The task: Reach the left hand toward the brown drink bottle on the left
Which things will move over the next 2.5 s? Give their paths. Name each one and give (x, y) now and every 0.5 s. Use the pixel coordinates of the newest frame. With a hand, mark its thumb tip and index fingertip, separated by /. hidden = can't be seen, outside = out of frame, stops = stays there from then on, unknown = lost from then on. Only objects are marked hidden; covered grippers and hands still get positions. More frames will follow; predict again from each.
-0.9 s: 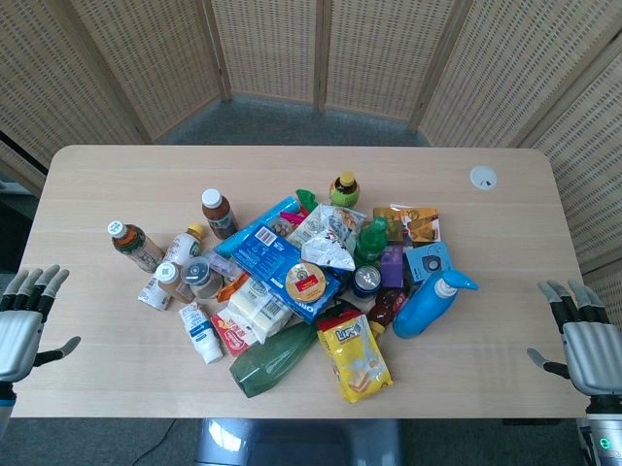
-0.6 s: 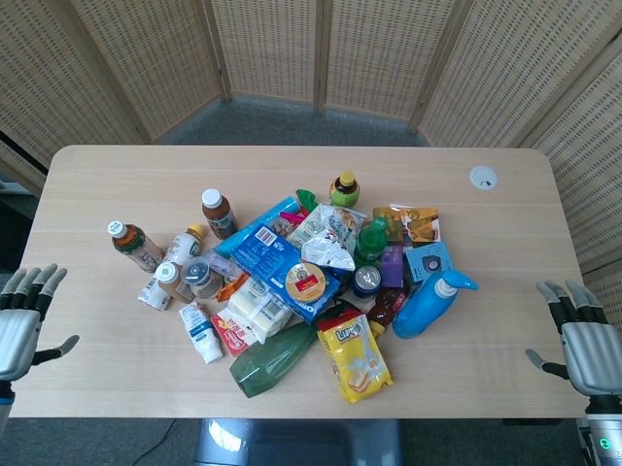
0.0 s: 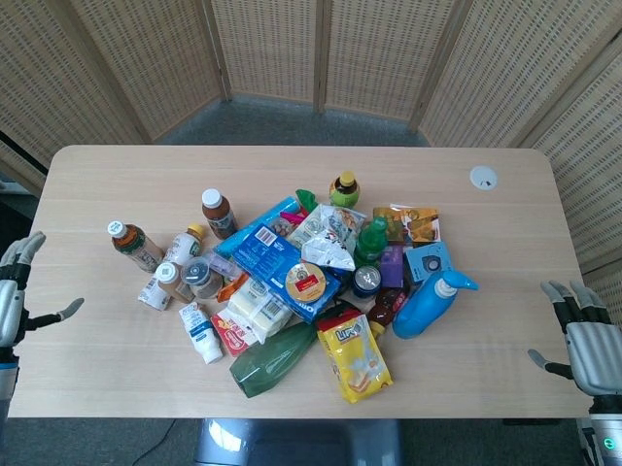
left robot hand: (83, 299)/(45, 236) (85, 272)/(37, 218) (117, 266)/(75, 216) (142, 262)/(107, 208) (143, 264)/(135, 226) (148, 253)/(130, 225)

